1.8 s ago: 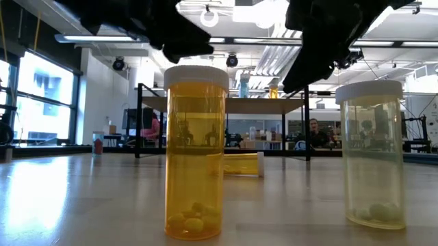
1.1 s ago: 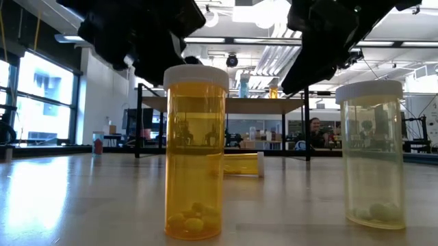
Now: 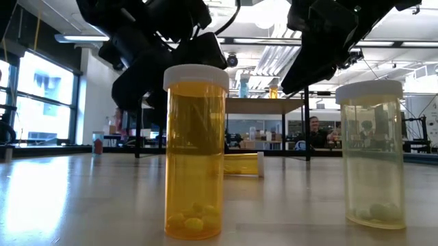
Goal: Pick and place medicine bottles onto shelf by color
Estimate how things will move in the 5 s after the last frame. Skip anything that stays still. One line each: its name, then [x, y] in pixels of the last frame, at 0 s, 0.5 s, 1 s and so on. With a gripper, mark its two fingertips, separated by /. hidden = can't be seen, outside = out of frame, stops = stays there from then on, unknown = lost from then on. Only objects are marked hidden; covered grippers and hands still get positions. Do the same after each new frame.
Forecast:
amber pill bottle with white cap: [235, 165] [235, 165] [235, 165] [254, 141] [284, 63] [281, 17] [276, 9] [275, 9] [274, 9] [274, 10] [277, 14]
robot's left gripper: [226, 153]/[217, 154] [226, 171]/[217, 174] [225, 170]/[221, 172] [245, 146]/[244, 146] [277, 74]/[278, 70] [278, 29]/[280, 23] [275, 21]/[278, 14] [273, 19]/[276, 12] [273, 19]/[276, 13] [273, 21]/[277, 13] [263, 26]/[270, 17]
robot's right gripper: [284, 87]/[285, 92] [283, 87]/[285, 92] [284, 74]/[285, 82] [290, 25]/[290, 38] outside/[285, 7] outside outside outside/[276, 6] [271, 2]/[272, 11] [272, 4]/[273, 11] [274, 9]/[276, 14]

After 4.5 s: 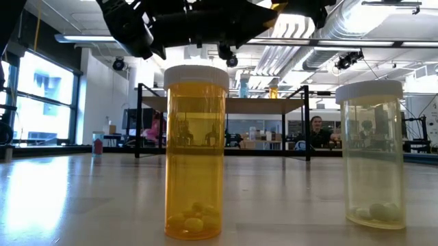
amber pill bottle with white cap: [274, 10] [277, 14] [282, 27] [285, 53] [276, 83] [276, 86] stops
robot's left gripper: [273, 21]/[277, 13] [263, 26]/[270, 17] outside outside [181, 25]/[183, 14] [180, 30]/[183, 19] [181, 29]/[183, 17] [181, 29]/[183, 18] [181, 31]/[183, 21] [180, 36]/[183, 26] [153, 65]/[158, 58]
robot's right gripper: [272, 4]/[273, 11] [274, 9]/[276, 14] [277, 25]/[280, 27] [280, 53]/[284, 55] [272, 78]/[276, 79] [273, 87]/[277, 88] [272, 87]/[276, 88] [272, 87]/[277, 89] [271, 85]/[277, 87] [275, 66]/[281, 69] [277, 54]/[281, 59]

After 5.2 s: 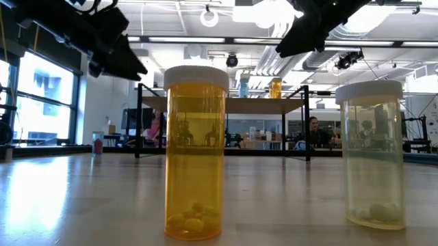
blue bottle with red pills: [98, 143] [98, 143] [98, 143] [98, 143] [98, 143] [98, 143] [98, 143] [98, 143] [99, 132] [108, 103] [124, 63]
robot's left gripper: [142, 79]/[147, 73] [101, 105]/[111, 103] [84, 122]/[98, 123] [79, 137]/[96, 140] [81, 146]/[97, 151] [89, 150]/[105, 155] [90, 150]/[101, 155] [92, 152]/[98, 155] [92, 143]/[97, 146] [105, 116]/[108, 117] [123, 76]/[126, 75]

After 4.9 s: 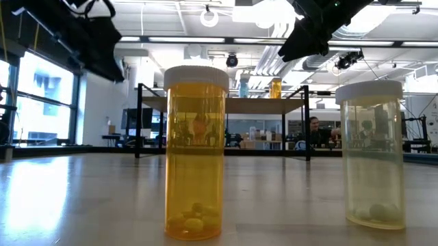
blue bottle with red pills: [120, 70] [136, 34] [150, 40] [156, 70] [155, 104] [167, 99] [179, 93] [185, 90] hidden hidden hidden
robot's left gripper: [119, 82]/[122, 81] [143, 48]/[144, 44] [159, 52]/[159, 47] [161, 88]/[160, 85] [156, 122]/[156, 120] [164, 123]/[164, 121] [185, 104]/[185, 102] [202, 110]/[202, 109] [208, 104]/[209, 103] [211, 101]/[212, 100] [212, 100]/[213, 99]
robot's right gripper: [279, 56]/[283, 61] [279, 55]/[283, 61] [266, 57]/[269, 63] [241, 29]/[237, 39] [232, 50]/[229, 59] [226, 47]/[222, 54] [200, 33]/[199, 42] [195, 50]/[194, 61] [199, 61]/[199, 71] [199, 63]/[199, 71] [201, 70]/[201, 74]

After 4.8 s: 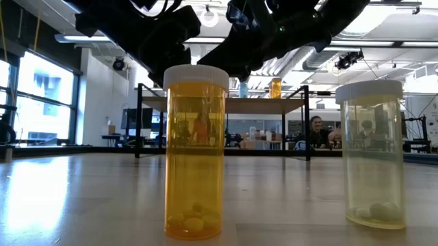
blue bottle with red pills: hidden hidden hidden [249, 9] [260, 26] [272, 42] [262, 61] [246, 81] [245, 85] stops
robot's left gripper: [212, 100]/[213, 99] [212, 99]/[214, 97] [207, 91]/[208, 90] [196, 58]/[196, 51] [185, 27]/[185, 16] [183, 31]/[182, 21] [181, 36]/[181, 27] stops
robot's right gripper: [200, 67]/[200, 72] [203, 74]/[203, 79] [221, 42]/[222, 46] outside outside [271, 32]/[274, 36] [247, 43]/[251, 46] [239, 71]/[243, 73] [240, 76]/[244, 78] stops

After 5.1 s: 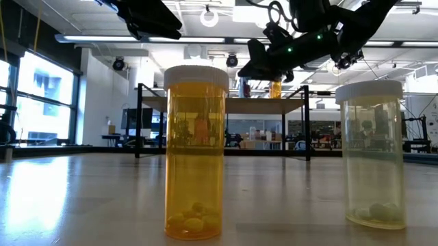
amber bottle with yellow pills: [195, 152] [195, 152] [195, 152] [195, 152] [195, 152] [195, 152] [203, 152] [210, 152] [214, 152] [218, 151] [224, 107]
robot's left gripper: [181, 37]/[181, 28] [181, 37]/[181, 28] [185, 43]/[180, 29] [190, 62]/[174, 42] [141, 113]/[80, 91] [170, 162]/[111, 155] [222, 184]/[178, 170] [234, 187]/[187, 172] [244, 178]/[201, 160] [237, 172]/[217, 164] [230, 139]/[216, 130]
robot's right gripper: [238, 75]/[246, 78] [241, 66]/[248, 70] [245, 34]/[251, 39] [255, 13]/[258, 21] outside/[262, 8] outside outside outside outside outside outside

